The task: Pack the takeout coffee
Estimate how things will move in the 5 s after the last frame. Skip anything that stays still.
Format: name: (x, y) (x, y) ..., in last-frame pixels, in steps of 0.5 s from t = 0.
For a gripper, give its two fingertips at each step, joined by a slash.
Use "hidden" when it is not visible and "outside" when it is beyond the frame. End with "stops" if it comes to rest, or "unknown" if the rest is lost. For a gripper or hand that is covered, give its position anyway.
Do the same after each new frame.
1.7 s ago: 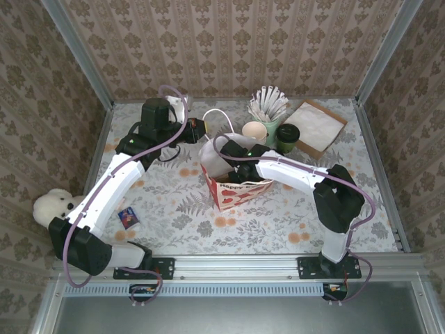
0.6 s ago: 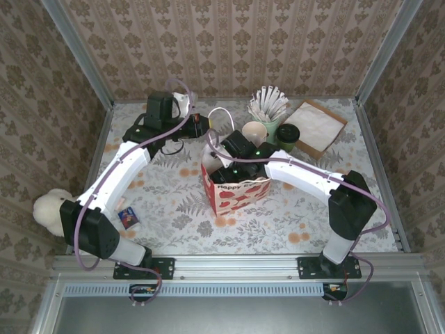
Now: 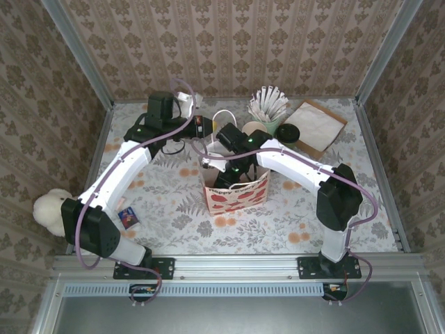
robot's right gripper: (215, 196)/(221, 178) (219, 184)/(220, 179) (228, 188)/(228, 188) (230, 191)/(230, 191) (232, 192)/(232, 191) (228, 191)/(228, 190) (231, 193)/(231, 192) (231, 193)/(230, 192) (231, 196)/(231, 195) (231, 198)/(231, 197) (231, 202)/(231, 202)

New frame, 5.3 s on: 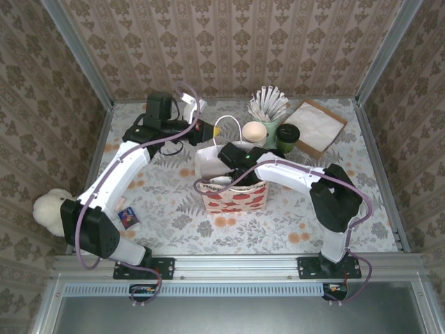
red and white paper bag: (232, 177) (232, 179) (232, 181) (232, 181) (233, 179) (235, 173) (235, 176) (234, 174) (233, 172) (225, 165) (225, 160)
brown cardboard cup carrier: hidden hidden hidden hidden hidden (232, 181) hidden hidden (232, 181) (224, 175) (224, 170)
robot's left gripper: (218, 130)/(218, 130) (217, 133)/(217, 133) (218, 133)/(218, 133) (220, 133)/(220, 133) (223, 131)/(223, 131) (220, 121)/(226, 131) (179, 111)/(196, 113) (147, 163)/(169, 150) (183, 184)/(204, 173) (181, 165)/(200, 153) (172, 170)/(192, 157)
robot's right gripper: (231, 197)/(231, 197) (222, 194)/(220, 182) (209, 169)/(218, 141) (243, 150)/(257, 125) (236, 153)/(239, 142) (238, 152)/(238, 151) (240, 151)/(241, 150) (242, 156)/(252, 151) (242, 157)/(250, 155) (231, 148)/(234, 148) (235, 139)/(237, 139)

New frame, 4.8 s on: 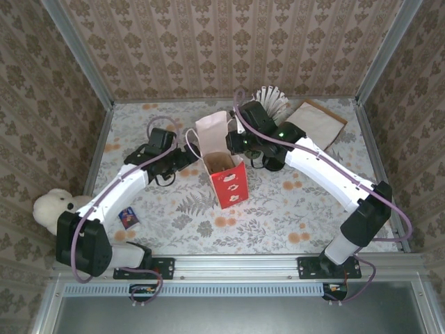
green coffee cup with black lid: hidden hidden hidden (286, 138) (286, 138) (286, 138) (286, 138) (287, 138) (289, 141) (295, 159) (291, 178)
robot's left gripper: (176, 168)/(196, 155) (170, 171)/(190, 157) (170, 171)/(189, 157) (168, 170)/(188, 156) (162, 161)/(178, 146) (160, 144)/(179, 137) (159, 145)/(178, 138) (159, 149)/(179, 141) stops
robot's right gripper: (230, 142)/(233, 141) (238, 139)/(240, 139) (232, 142)/(248, 137) (247, 133)/(274, 129) (291, 131)/(312, 143) (282, 134)/(304, 142) (281, 130)/(303, 137) (281, 130)/(301, 136) (281, 131)/(300, 136) (289, 149)/(309, 155) (286, 170)/(305, 176)

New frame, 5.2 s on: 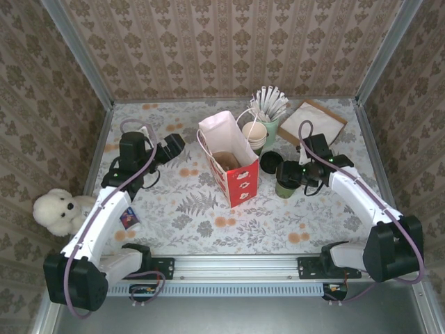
robot's left gripper: (163, 152)/(180, 140) (161, 149)/(178, 136) (153, 151)/(172, 138) (148, 151)/(167, 138) (146, 152)/(165, 139) (139, 160)/(159, 145) (140, 161)/(159, 145) (142, 161)/(161, 146) stops
robot's right gripper: (280, 175)/(299, 179) (274, 177)/(293, 180) (273, 178)/(293, 181) (272, 180)/(295, 183) (274, 177)/(298, 182) (271, 177)/(296, 183) (270, 179)/(296, 184) (271, 181)/(297, 185) (271, 182)/(297, 186) (273, 183)/(298, 186) (276, 183)/(298, 185)

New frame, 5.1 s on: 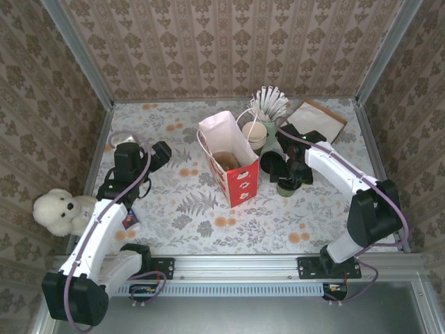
green coffee cup with black lid: (288, 182) (295, 173) (293, 155) (279, 137) (254, 137) (242, 140) (234, 143) (227, 146) (232, 146) (229, 153) (232, 158)
robot's left gripper: (144, 161)/(164, 147) (149, 160)/(169, 147) (156, 144)/(178, 136) (197, 140)/(215, 140) (193, 140)/(205, 139) (194, 141)/(202, 140) (197, 142)/(198, 142) (197, 144)/(198, 144) (195, 147)/(195, 147) (200, 146)/(200, 146) (199, 144)/(199, 144)
robot's right gripper: (277, 181)/(299, 183) (283, 173)/(306, 171) (282, 161)/(306, 156) (270, 140)/(296, 133) (247, 145)/(272, 133) (213, 153)/(237, 141) (211, 153)/(234, 144) (211, 154)/(233, 148) (219, 151)/(242, 146) (220, 160)/(242, 154) (225, 163)/(247, 154)

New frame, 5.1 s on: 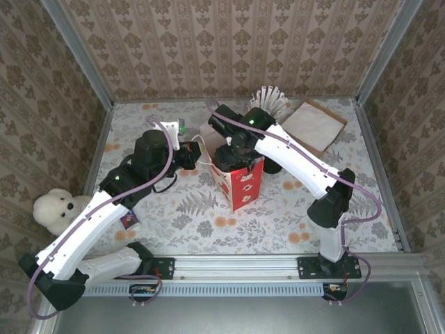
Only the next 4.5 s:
red and white paper bag: (232, 164) (234, 165) (236, 168) (237, 171) stops
green coffee cup with black lid: (233, 159) (235, 161) (237, 164) (239, 167) (240, 168) stops
robot's left gripper: (199, 145)/(199, 145) (199, 144)/(211, 146) (164, 123)/(188, 128) (199, 119)/(213, 127) (212, 126)/(221, 135) (221, 131)/(224, 134) (221, 133)/(221, 133) stops
robot's right gripper: (227, 164)/(249, 155) (229, 167)/(251, 157) (230, 173)/(251, 163) (232, 176)/(253, 164) (233, 178)/(254, 166) (233, 179)/(254, 168) (237, 181)/(258, 170) (237, 182)/(257, 171) (231, 174)/(252, 163) (231, 170)/(254, 161)

